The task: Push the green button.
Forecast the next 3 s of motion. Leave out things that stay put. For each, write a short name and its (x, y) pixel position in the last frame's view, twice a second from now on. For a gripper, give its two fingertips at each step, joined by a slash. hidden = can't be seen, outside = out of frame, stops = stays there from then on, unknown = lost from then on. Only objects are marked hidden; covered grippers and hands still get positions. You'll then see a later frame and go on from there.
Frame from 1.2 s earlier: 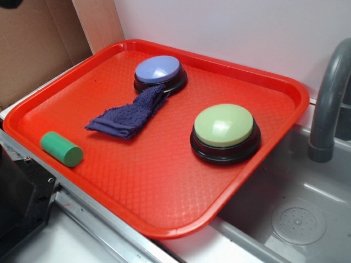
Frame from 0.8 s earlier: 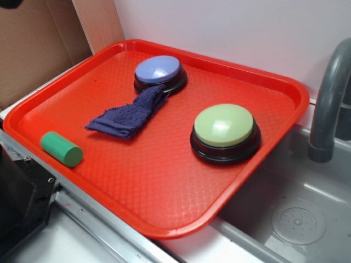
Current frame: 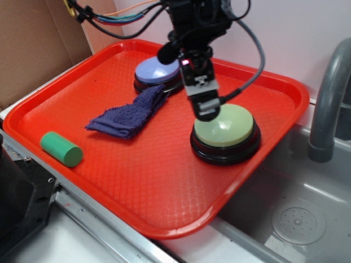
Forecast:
robot's right gripper: (202, 83)/(213, 114) (200, 103)/(212, 131) (228, 111)/(237, 141) (203, 63)/(212, 93) (204, 58)/(211, 95) (192, 46)/(198, 80) (167, 55)/(176, 87)

